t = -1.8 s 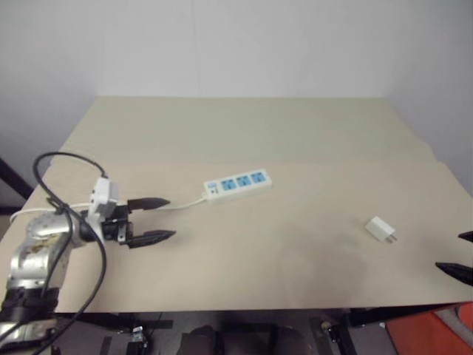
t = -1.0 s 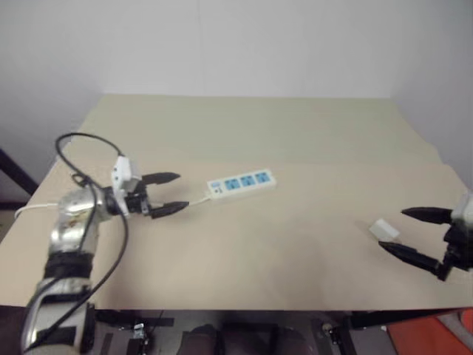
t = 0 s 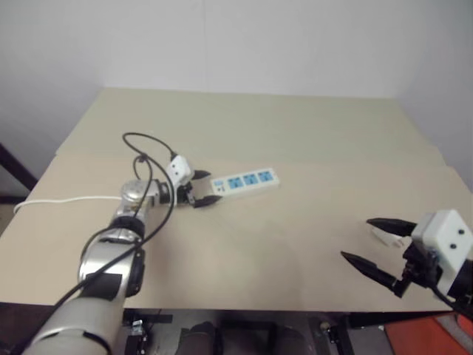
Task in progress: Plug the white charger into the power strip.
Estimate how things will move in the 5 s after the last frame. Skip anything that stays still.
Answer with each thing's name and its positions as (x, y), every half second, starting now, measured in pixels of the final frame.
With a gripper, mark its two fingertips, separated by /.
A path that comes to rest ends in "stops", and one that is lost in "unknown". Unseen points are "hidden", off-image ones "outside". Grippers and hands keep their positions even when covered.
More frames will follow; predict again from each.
white power strip with blue sockets: (245, 183) (244, 188) (243, 193) (242, 203) (241, 209) (241, 208) (241, 208) (242, 208) (244, 208) (244, 211) (245, 217)
left gripper: (211, 174)/(222, 197) (211, 182)/(220, 204) (210, 190)/(218, 212) (208, 200)/(215, 222) (208, 198)/(215, 224) (209, 193)/(216, 221) (214, 196)/(219, 223) (221, 197)/(225, 225) (225, 197)/(229, 223) (225, 199)/(228, 223) (226, 204)/(228, 229)
right gripper: (366, 221)/(340, 251) (364, 221)/(338, 251) (362, 221)/(336, 250) (360, 221)/(334, 249) (356, 223)/(331, 251) (356, 224)/(331, 252) (358, 226)/(333, 254) (358, 227)/(333, 255) (359, 227)/(334, 255) (361, 227)/(335, 255) (387, 226)/(362, 252)

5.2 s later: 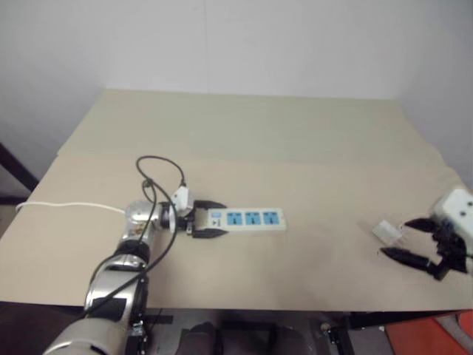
white power strip with blue sockets: (247, 220) (252, 219) (253, 219) (251, 219) (249, 219) (248, 219) (248, 229) (251, 239) stops
white charger: (388, 233) (388, 231) (387, 230) (385, 229) (384, 228) (386, 220) (304, 189) (259, 191) (240, 212) (239, 218) (238, 224)
left gripper: (227, 206)/(228, 232) (232, 206)/(234, 232) (233, 206)/(235, 233) (231, 206)/(234, 233) (229, 206)/(232, 233) (228, 206)/(231, 233) (229, 214)/(229, 241) (231, 224)/(231, 251) stops
right gripper: (404, 224)/(380, 249) (398, 206)/(379, 227) (388, 210)/(371, 224) (385, 215)/(369, 227) (380, 218)/(367, 228) (379, 212)/(368, 220) (298, 180)/(293, 191) (254, 179)/(248, 190) (235, 200)/(230, 213) (234, 207)/(229, 219) (233, 213)/(229, 225)

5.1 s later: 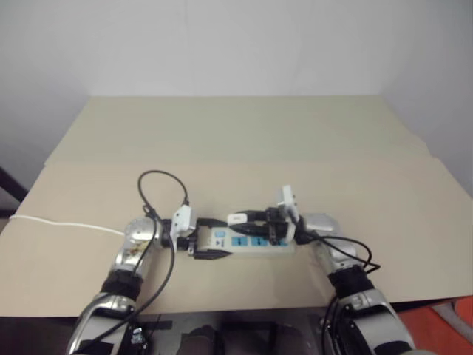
left gripper: (231, 225)/(233, 253) (231, 225)/(234, 253) (231, 226)/(234, 254) (232, 226)/(235, 254) (232, 227)/(235, 254) (233, 227)/(235, 254) (231, 227)/(234, 254) (230, 224)/(234, 252) (229, 221)/(234, 249) (228, 217)/(232, 246) (216, 209)/(218, 243)
right gripper: (233, 214)/(228, 226) (233, 216)/(229, 229) (234, 217)/(230, 232) (236, 218)/(232, 232) (238, 218)/(233, 232) (238, 218)/(234, 232) (237, 219)/(233, 232) (261, 217)/(258, 236) (285, 215)/(283, 240) (304, 215)/(301, 243) (318, 220)/(314, 249)

